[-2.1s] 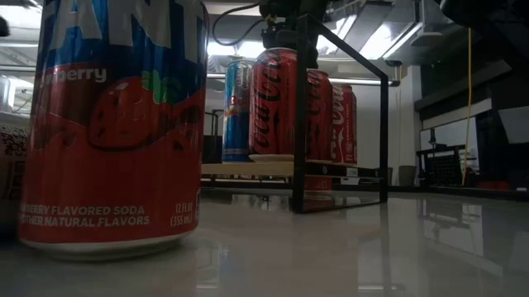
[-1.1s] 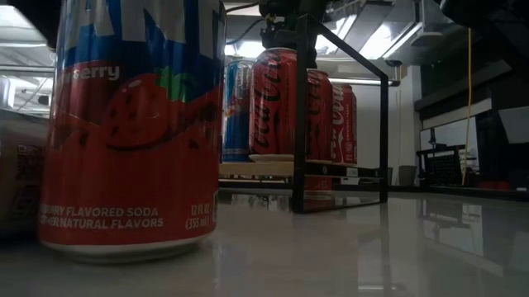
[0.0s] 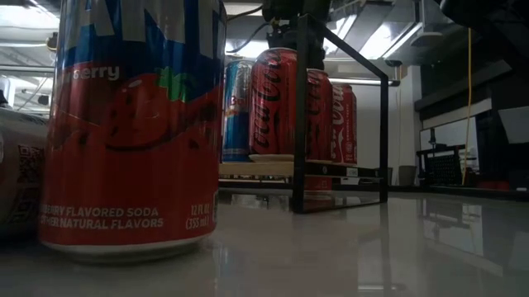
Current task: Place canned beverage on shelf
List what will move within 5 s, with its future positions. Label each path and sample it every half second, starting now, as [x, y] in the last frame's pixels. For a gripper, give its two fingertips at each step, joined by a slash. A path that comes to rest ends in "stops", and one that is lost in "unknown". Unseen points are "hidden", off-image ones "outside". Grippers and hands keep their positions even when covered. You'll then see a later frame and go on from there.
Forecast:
robot's left gripper: [193, 101]/[178, 101] [192, 119]/[176, 117] [194, 118]/[179, 116] [196, 118]/[179, 115] [196, 116]/[181, 117] [212, 106]/[204, 112] [201, 79]/[197, 78] [163, 102]/[161, 94] [169, 128]/[177, 128] [181, 128]/[190, 127] [184, 115]/[193, 113]

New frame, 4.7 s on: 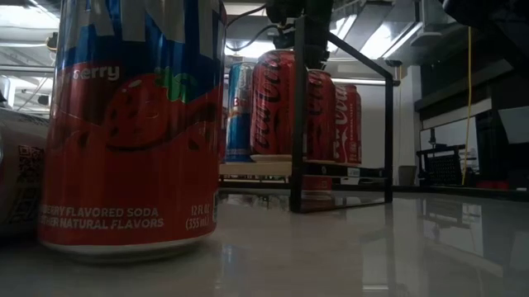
robot's left gripper: [185, 125]/[194, 123] [183, 98]/[192, 94] [182, 109]/[193, 102] [187, 131]/[200, 127] [188, 139]/[201, 135] [189, 135]/[202, 131] [192, 123]/[204, 118] [196, 117]/[208, 111] [198, 116]/[211, 110] [192, 125]/[205, 118] [204, 138]/[216, 131]
robot's right gripper: [304, 97]/[308, 94] [304, 97]/[308, 94] [303, 97]/[307, 94] [303, 97]/[307, 94] [298, 96]/[303, 93] stops

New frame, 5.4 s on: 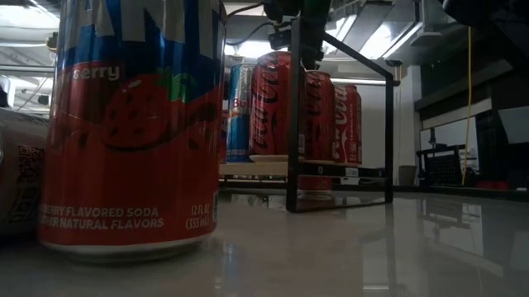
red soda can: [314, 155] [314, 155] [314, 155] [314, 155] [314, 155] [314, 155] [314, 155] hidden hidden hidden [231, 21]
robot's left gripper: [206, 140]/[219, 133] [205, 117]/[217, 110] [188, 81]/[197, 73] [176, 83]/[185, 76] [175, 84]/[184, 77] [175, 84]/[185, 77] [175, 84]/[184, 77] [175, 84]/[184, 77] [175, 84]/[184, 77] [175, 84]/[184, 77] [171, 90]/[178, 81]
robot's right gripper: [296, 95]/[301, 93] [321, 77]/[322, 80] [323, 68]/[321, 81] [322, 103]/[319, 109] [320, 121]/[314, 127] [316, 139]/[311, 141] [312, 149]/[307, 150] [310, 142]/[308, 141] [301, 88]/[301, 87] [277, 34]/[278, 38] outside/[244, 2]

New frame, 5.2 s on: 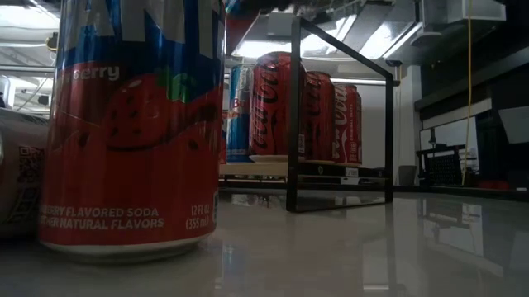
red soda can: [231, 21] [218, 44] hidden hidden hidden hidden hidden hidden hidden hidden hidden
robot's left gripper: [152, 102]/[159, 94] [150, 102]/[157, 95] [151, 102]/[157, 95] [154, 105]/[161, 99] [168, 119]/[176, 115] [172, 128]/[181, 126] [173, 127]/[182, 126] [173, 128]/[182, 126] [173, 128]/[182, 126] [172, 111]/[180, 105] [195, 63]/[200, 52]
robot's right gripper: [239, 4]/[232, 10] [219, 58]/[213, 62] [212, 74]/[205, 78] [215, 92]/[208, 94] [218, 94]/[211, 96] [217, 93]/[210, 96] [217, 93]/[210, 95] [218, 93]/[210, 95] [217, 90]/[209, 93] [220, 92]/[213, 93] [222, 31]/[216, 37]

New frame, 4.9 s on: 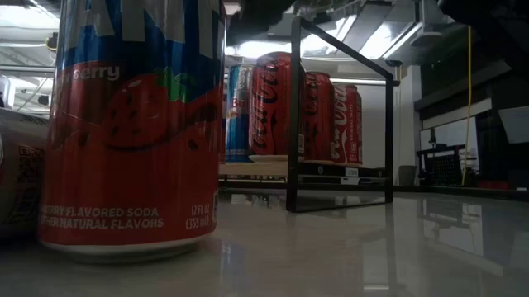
robot's left gripper: [182, 76]/[187, 65] [216, 68]/[220, 62] [221, 97]/[224, 98] [211, 103]/[215, 106] [209, 106]/[214, 109] [207, 105]/[213, 108] [195, 87]/[203, 89] [198, 100]/[205, 100] [195, 109]/[201, 109] stops
robot's right gripper: [221, 42]/[215, 47] [228, 27]/[223, 32] [227, 27]/[223, 31] [227, 27]/[223, 31] [227, 27]/[223, 31] [227, 27]/[223, 31] [228, 31]/[224, 35] [225, 64]/[220, 65] [212, 93]/[211, 89] [217, 101]/[217, 93] [218, 101]/[218, 93]

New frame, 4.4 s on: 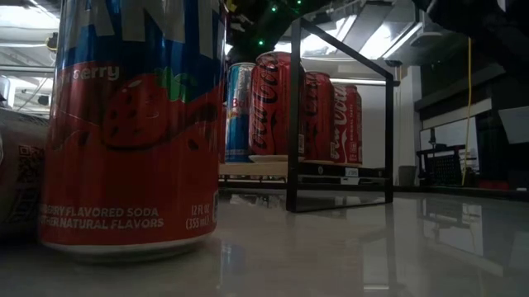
robot's left gripper: [194, 110]/[200, 110] [193, 109]/[199, 110] [192, 109]/[197, 110] [193, 97]/[198, 96] [195, 109]/[201, 108] [190, 112]/[197, 113] [190, 101]/[197, 101] [188, 64]/[187, 52] [182, 61]/[178, 39] [123, 83]/[117, 26] [66, 77]/[92, 14]
robot's right gripper: [217, 100]/[217, 93] [218, 101]/[218, 93] [221, 103]/[222, 93] [220, 102]/[221, 93] [220, 102]/[221, 93] [214, 97]/[217, 88] [218, 92]/[220, 83] [226, 61]/[226, 54] [228, 45]/[224, 37] [226, 41]/[221, 33] [225, 39]/[219, 33]

